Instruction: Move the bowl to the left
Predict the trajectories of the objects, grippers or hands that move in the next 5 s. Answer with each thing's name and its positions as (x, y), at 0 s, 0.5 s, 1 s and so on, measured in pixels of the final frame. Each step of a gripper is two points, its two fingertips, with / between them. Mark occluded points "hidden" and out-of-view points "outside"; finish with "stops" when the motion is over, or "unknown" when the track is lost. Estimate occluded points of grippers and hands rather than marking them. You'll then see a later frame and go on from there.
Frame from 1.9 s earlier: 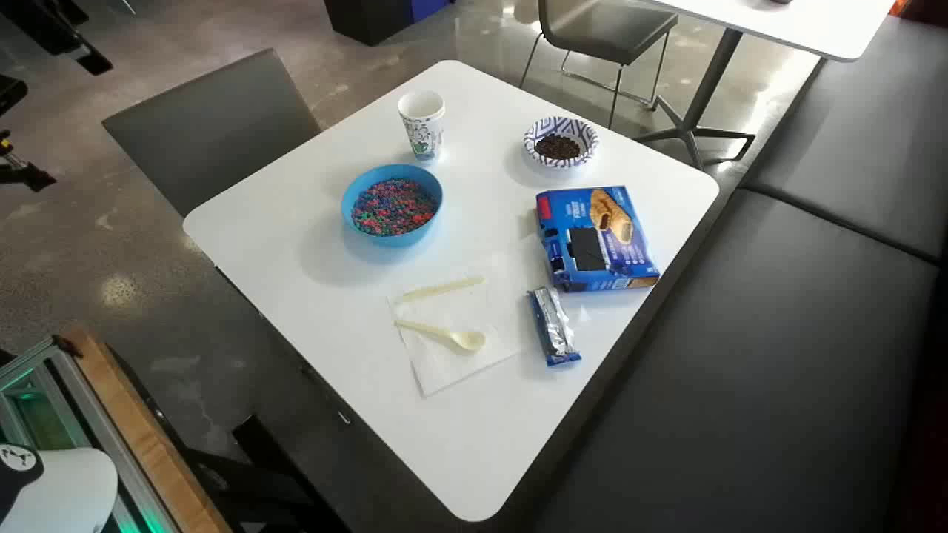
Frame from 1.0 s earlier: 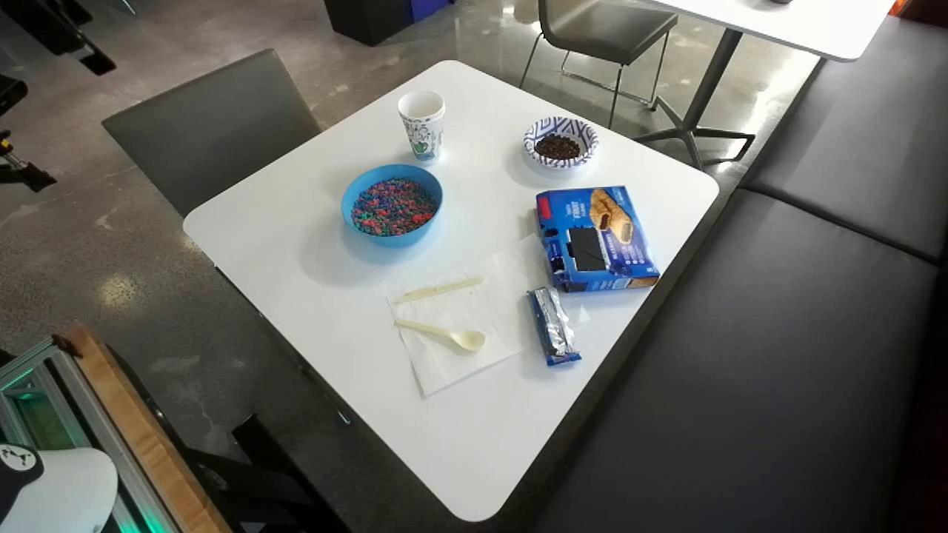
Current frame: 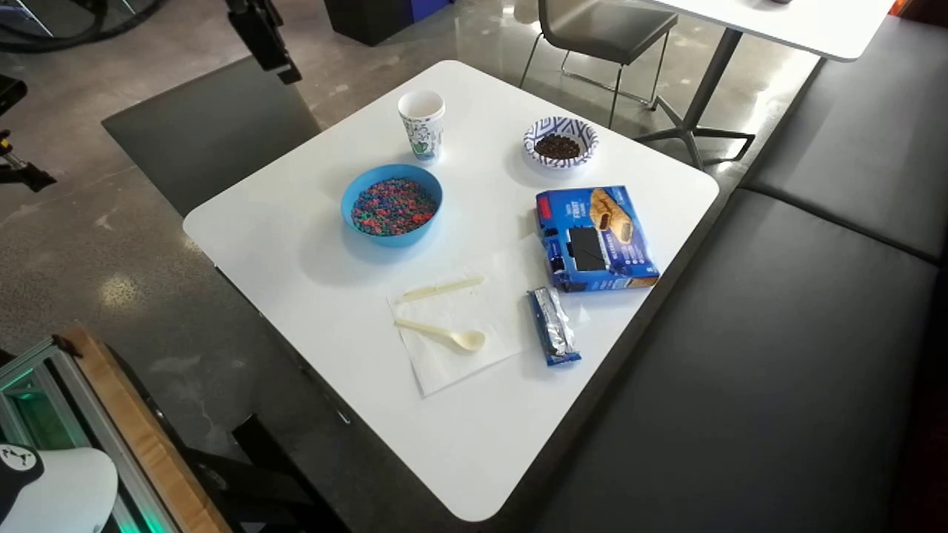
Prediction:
gripper: (295, 80)/(277, 30) (395, 106)/(371, 65) (453, 107)/(423, 70) (466, 101)/(435, 65) (469, 101)/(438, 65) (512, 124)/(484, 88) (534, 147)/(511, 110) (547, 164)/(529, 126) (551, 176)/(540, 137) (551, 181)/(548, 141) (547, 183)/(547, 150)

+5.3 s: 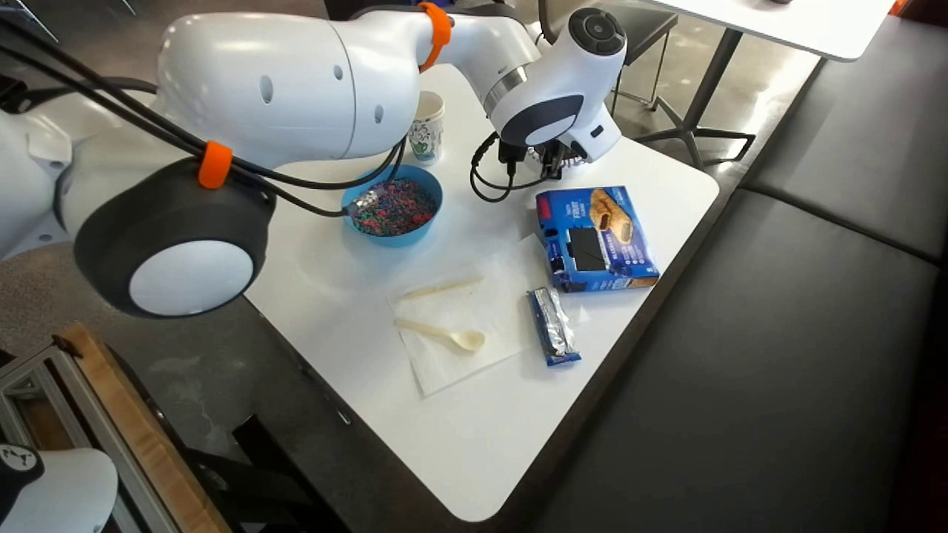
patterned paper bowl with dark contents: (560, 144) (559, 142) (555, 133) (541, 113) (509, 88) (456, 72) (388, 74) (343, 95) (338, 99) (328, 117) (316, 137)
gripper: (546, 179)/(546, 158) (549, 169)/(550, 165) (550, 162)/(550, 157) (547, 143)/(546, 139) (535, 113)/(533, 109) (494, 91)/(490, 86) (428, 90)/(424, 86) (384, 104)/(379, 101) (383, 106)/(378, 103) (358, 121)/(353, 118) (354, 143)/(350, 141)

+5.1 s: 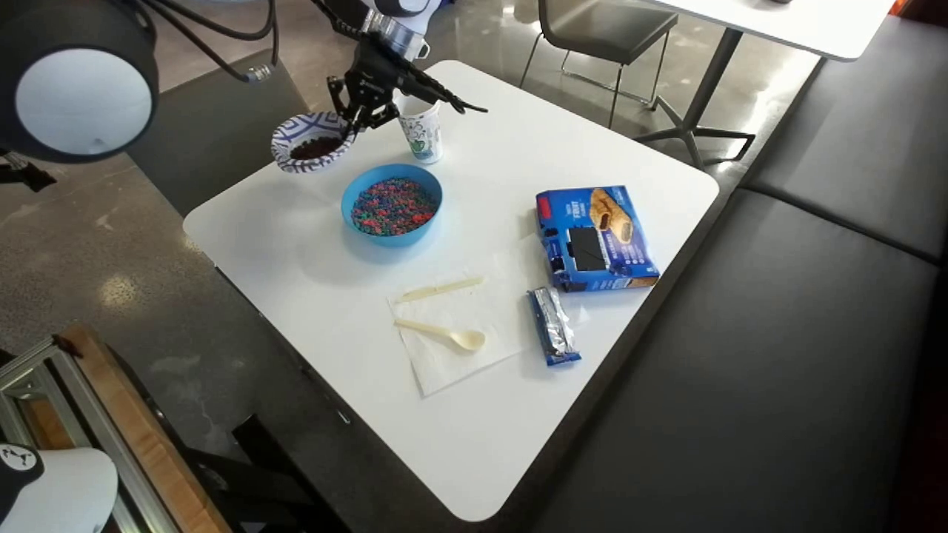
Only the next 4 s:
patterned paper bowl with dark contents: (313, 142) (304, 150) (309, 154) (311, 158) (303, 166) (299, 182) (297, 188) stops
gripper: (351, 143)/(347, 141) (341, 148)/(336, 147) (344, 152)/(339, 151) (349, 149)/(344, 148) (339, 160)/(334, 159) (335, 177)/(330, 177) (339, 174)/(309, 170) (342, 133)/(291, 127) (346, 117)/(290, 104)

